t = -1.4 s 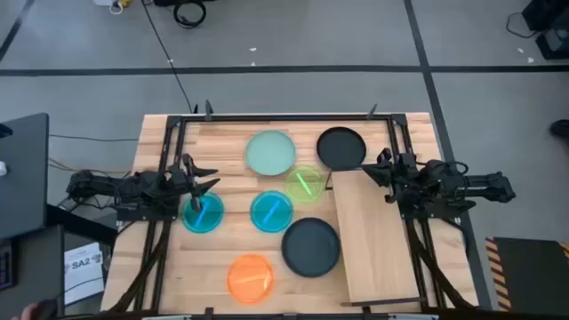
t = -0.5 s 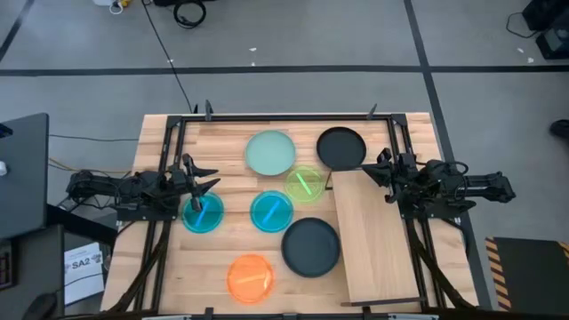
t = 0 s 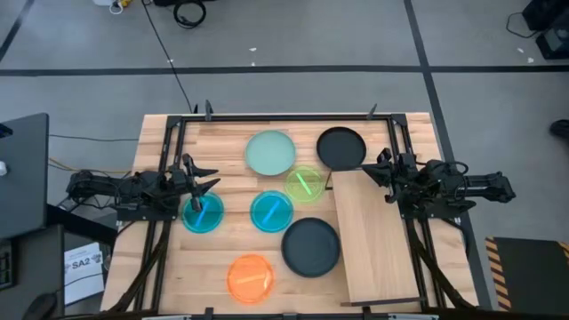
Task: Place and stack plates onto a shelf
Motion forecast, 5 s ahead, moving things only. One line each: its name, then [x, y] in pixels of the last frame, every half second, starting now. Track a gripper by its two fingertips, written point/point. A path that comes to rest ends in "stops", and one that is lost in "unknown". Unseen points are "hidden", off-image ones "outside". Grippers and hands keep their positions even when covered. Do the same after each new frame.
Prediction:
robot's right gripper: [362, 166]/[362, 165] [362, 166]/[362, 165] [364, 165]/[364, 164] [379, 147]/[378, 141] [384, 116]/[390, 111] [391, 97]/[401, 95] [369, 100]/[379, 100] [364, 114]/[374, 115] [362, 126]/[373, 126] [361, 135]/[372, 135] [361, 136]/[371, 135]

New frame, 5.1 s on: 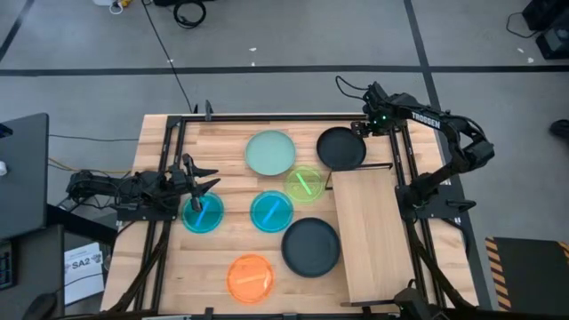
robot's right gripper: [360, 137]/[371, 136] [360, 138]/[371, 137] [359, 139]/[369, 138] [358, 141]/[369, 140] [356, 141]/[365, 141] [357, 142]/[363, 142] [359, 142]/[361, 142] [360, 142]/[360, 142] [362, 134]/[362, 134] [363, 140]/[363, 140] [363, 141]/[363, 141]

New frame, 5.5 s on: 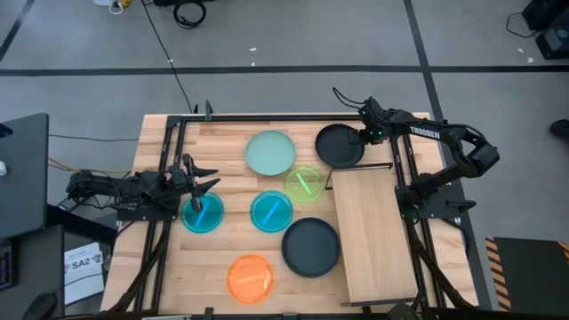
black plate: [340, 146] [340, 146] [340, 146] [338, 147] [337, 148] [338, 141] [344, 125] [346, 123] [348, 125] [351, 136] [358, 183]
robot's right gripper: [361, 140]/[366, 140] [359, 140]/[368, 140] [358, 145]/[366, 145] [359, 147]/[362, 147] [359, 146]/[360, 146] [361, 139]/[362, 139] [368, 125]/[368, 125] [368, 112]/[368, 112] [363, 109]/[363, 109] [371, 128]/[372, 128] [368, 174]/[368, 173]

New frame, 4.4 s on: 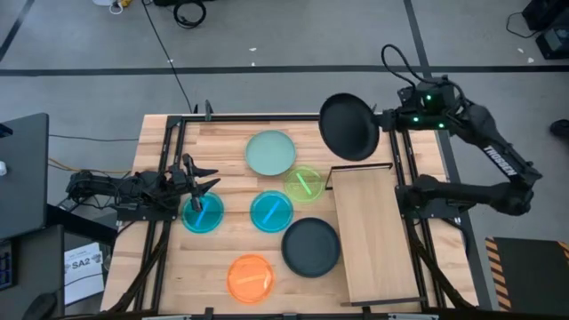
black plate: [349, 127] [357, 174] [364, 220] [372, 251] [380, 258] [382, 262] stops
robot's left gripper: [218, 171]/[220, 179] [218, 171]/[220, 179] [218, 171]/[220, 179] [218, 171]/[220, 179] [218, 171]/[220, 179] [218, 171]/[220, 179] [218, 171]/[220, 179] [218, 171]/[220, 179] [218, 171]/[220, 179] [216, 168]/[218, 176] [212, 160]/[213, 167]
robot's right gripper: [370, 121]/[371, 121] [369, 165]/[369, 165] [369, 204]/[370, 203] [385, 217]/[385, 216] [389, 225]/[390, 224] [390, 229]/[390, 228] [392, 232]/[393, 229] [392, 235]/[395, 226] [392, 236]/[396, 225] [391, 235]/[395, 224] [384, 229]/[388, 218]

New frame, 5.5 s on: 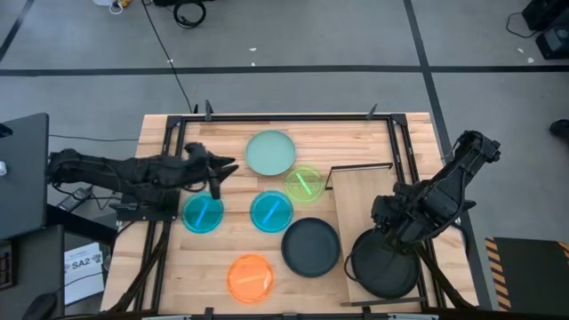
translucent blue plate: [271, 212] [271, 212] [271, 212] [271, 212] [271, 212] [271, 212] [271, 212] [271, 212] [268, 209] [267, 195] [273, 174]
robot's left gripper: [236, 159]/[239, 165] [251, 173]/[256, 177] [252, 183]/[258, 187] [251, 189]/[257, 193] [253, 195]/[258, 198] [254, 199]/[259, 202] [256, 200]/[258, 201] [257, 201]/[257, 201] [253, 196]/[253, 196] [251, 184]/[251, 184] [253, 164]/[253, 164]
robot's right gripper: [380, 224]/[383, 212] [379, 223]/[381, 211] [378, 222]/[380, 210] [378, 222]/[379, 210] [377, 223]/[379, 211] [377, 224]/[379, 211] [377, 224]/[379, 211] [377, 224]/[379, 211] [377, 224]/[379, 211] [366, 210]/[370, 198] [343, 187]/[348, 176]

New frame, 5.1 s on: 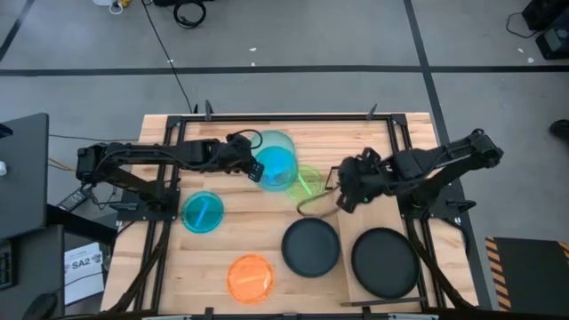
translucent blue plate: [275, 169] [282, 163] [290, 157] [294, 154] [295, 154] [295, 154] [300, 156] [318, 163] [342, 176] [355, 186] [363, 192]
robot's left gripper: [256, 160]/[256, 160] [269, 151]/[269, 152] [274, 147]/[274, 147] [275, 146]/[275, 146] [275, 146]/[275, 146] [275, 145]/[277, 146] stops
robot's right gripper: [337, 182]/[342, 172] [314, 150]/[321, 143] [312, 142]/[319, 136] [313, 141]/[317, 137] [315, 139]/[315, 139] [315, 139]/[315, 139] [319, 141]/[319, 141] [335, 141]/[336, 141] [365, 162]/[365, 162] [375, 169]/[376, 169] [381, 176]/[381, 176]

